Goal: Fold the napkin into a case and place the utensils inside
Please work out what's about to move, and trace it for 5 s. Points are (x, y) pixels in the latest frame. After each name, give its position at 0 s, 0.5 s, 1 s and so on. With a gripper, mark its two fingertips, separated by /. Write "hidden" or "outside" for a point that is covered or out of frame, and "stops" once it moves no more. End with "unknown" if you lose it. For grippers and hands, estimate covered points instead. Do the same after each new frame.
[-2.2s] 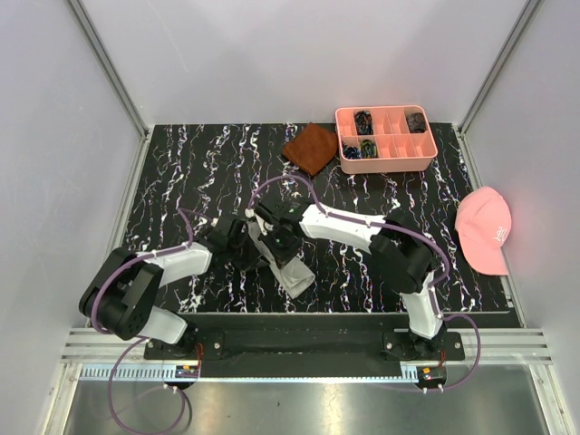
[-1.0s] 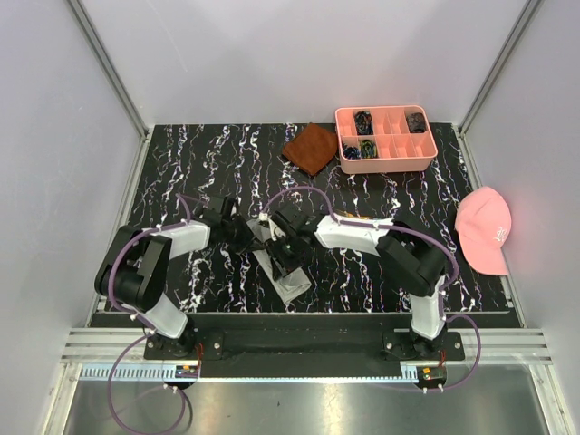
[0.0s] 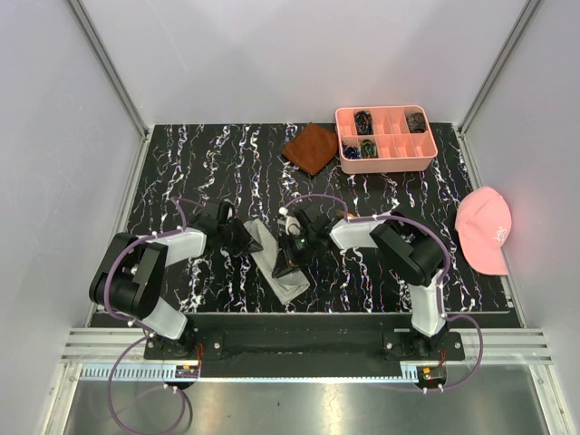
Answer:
robot's left gripper: (260, 247)/(260, 247) (256, 245)/(257, 244) (240, 222)/(240, 222) (247, 235)/(247, 235) (233, 231)/(237, 228) (202, 218)/(211, 212) (228, 227)/(233, 224) (270, 233)/(272, 232) (262, 239)/(263, 239) (216, 204)/(224, 198) (215, 237)/(223, 230)
robot's right gripper: (274, 276)/(276, 276) (274, 272)/(276, 272) (274, 273)/(276, 273) (275, 273)/(276, 273) (278, 262)/(287, 259) (261, 262)/(276, 251) (280, 274)/(294, 264) (286, 279)/(300, 271) (289, 272)/(307, 262) (280, 262)/(292, 253) (280, 271)/(290, 260)

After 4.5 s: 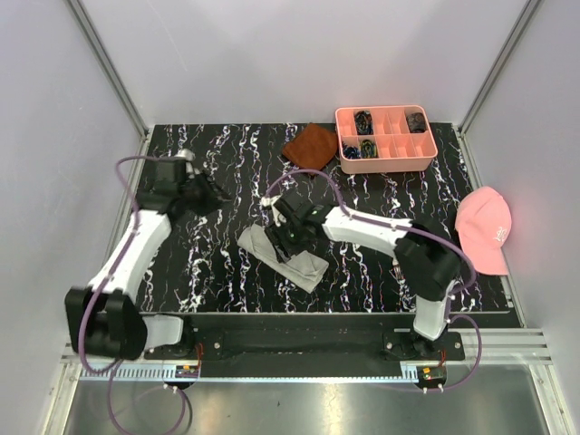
grey napkin: (283, 258) (277, 263) (272, 267) (248, 273) (259, 268) (269, 263) (272, 260) (271, 257) (269, 257) (264, 260) (264, 264)
robot's left gripper: (224, 204)/(232, 199) (215, 236)/(223, 229) (212, 235)/(220, 229) (207, 237)/(215, 230) (213, 240)/(221, 233) (247, 241)/(252, 238) (251, 233)/(255, 230) (247, 227)/(253, 224) (246, 236)/(250, 233) (240, 247)/(245, 243) (238, 254)/(242, 251)
robot's right gripper: (280, 261)/(292, 252) (277, 273)/(290, 260) (277, 268)/(277, 268) (250, 271)/(250, 271) (263, 264)/(265, 265) (292, 243)/(306, 243) (293, 277)/(298, 275) (299, 272)/(304, 270) (280, 276)/(286, 274) (286, 286)/(292, 284) (284, 293)/(287, 292)

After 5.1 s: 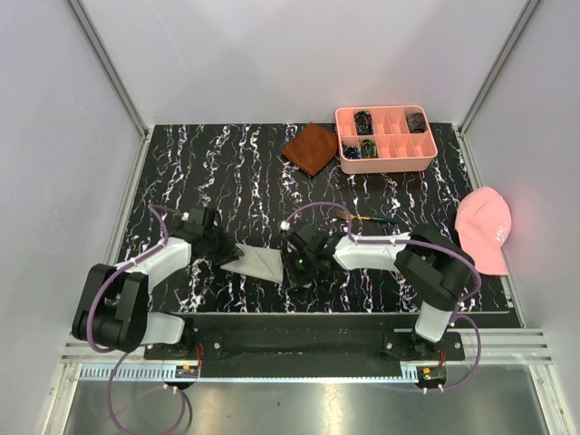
grey napkin: (264, 265) (259, 251) (259, 251) (257, 252) (261, 253) stops
gold fork with green handle: (366, 217) hidden hidden hidden hidden (366, 217) (366, 217) (365, 217) (336, 210) (299, 203) (261, 211)
silver fork: (393, 254) (393, 254) (393, 254) hidden hidden (393, 254) (393, 254) (393, 254) (390, 259) (387, 265) (387, 265)
robot's left gripper: (238, 256)/(242, 253) (251, 275)/(256, 271) (249, 264)/(252, 262) (242, 287)/(243, 287) (253, 288)/(254, 287) (248, 271)/(262, 267) (248, 248)/(263, 249) (240, 250)/(255, 250) (241, 254)/(256, 253) (247, 273)/(253, 271) (251, 284)/(252, 284)
robot's right gripper: (284, 288)/(288, 287) (286, 239)/(291, 238) (288, 251)/(295, 250) (270, 248)/(276, 247) (269, 247)/(278, 246) (332, 207)/(357, 197) (355, 217)/(369, 199) (360, 220)/(364, 215) (342, 211)/(342, 211) (285, 194)/(285, 194) (261, 201)/(261, 201)

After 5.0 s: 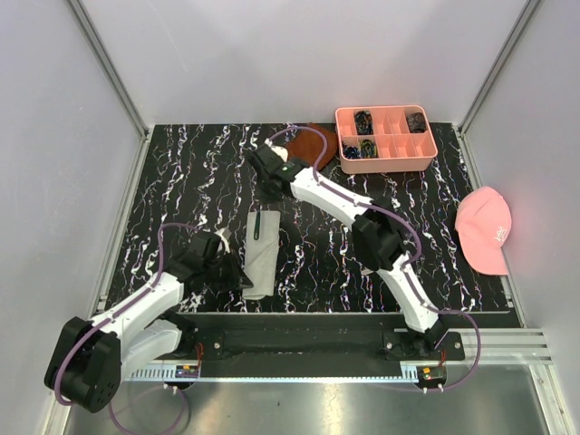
gold fork with green handle: (259, 211) (253, 230) (259, 242) (259, 251) (259, 253) (259, 253) (259, 253) (259, 253) hidden (259, 253) (259, 253)
silver fork: (387, 265) hidden hidden hidden hidden (387, 265) (379, 259) (331, 234) (268, 209) (257, 213) (252, 219)
robot's left gripper: (251, 284)/(252, 284) (252, 285)/(252, 285) (252, 284)/(252, 284) (252, 284)/(252, 284) (247, 280)/(256, 277) (253, 259)/(263, 256) (255, 261)/(265, 259) (262, 251)/(276, 250) (266, 253)/(278, 251) (265, 251)/(268, 250) (255, 253)/(257, 253)
robot's right gripper: (261, 202)/(261, 202) (254, 221)/(254, 221) (262, 233)/(262, 233) (260, 247)/(260, 247) (267, 226)/(295, 228) (377, 249)/(396, 265) (387, 255)/(394, 262) (329, 231)/(329, 231) (256, 216)/(256, 216) (253, 222)/(253, 222) (244, 209)/(253, 211)

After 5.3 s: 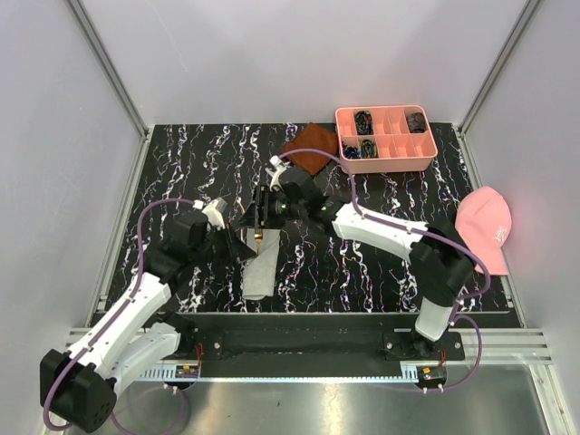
silver fork: (247, 221) (248, 223) (238, 229) (237, 230) (247, 230) (250, 226) (246, 220) (242, 219) (241, 219) (245, 220) (255, 227)
robot's left gripper: (254, 254)/(255, 253) (244, 255)/(256, 250) (258, 253)/(258, 253) (254, 258)/(254, 258) (262, 257)/(262, 257) (257, 253)/(261, 252) (263, 249)/(263, 249) (255, 251)/(255, 251) (254, 253)/(254, 253) (254, 253)/(254, 253) (241, 257)/(247, 254)
robot's right gripper: (239, 224)/(249, 225) (244, 218)/(244, 218) (242, 222)/(245, 224) (232, 219)/(242, 220) (232, 232)/(237, 232) (244, 228)/(244, 228) (239, 219)/(240, 220) (238, 207)/(245, 207) (239, 224)/(243, 223) (240, 225)/(242, 225) (253, 213)/(253, 213)

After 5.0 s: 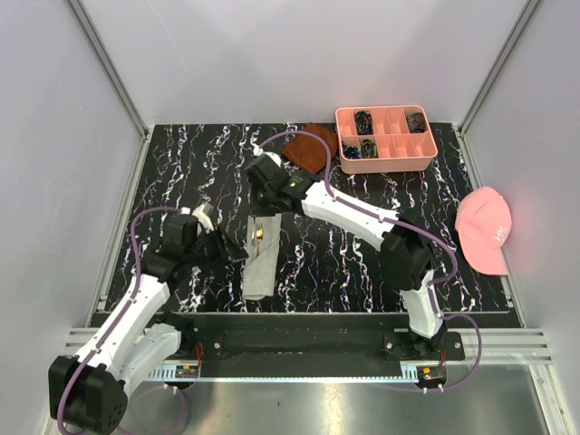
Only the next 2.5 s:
silver fork: (255, 227) (259, 231) (263, 235) (266, 240) (266, 248) (266, 249)
robot's left gripper: (241, 257)/(247, 254) (253, 273)/(253, 273) (255, 280)/(255, 280) stops
robot's right gripper: (253, 213)/(253, 213) (267, 217)/(267, 217) (270, 225)/(270, 225) (269, 236)/(269, 236) (269, 244)/(271, 244) (262, 235)/(280, 234)

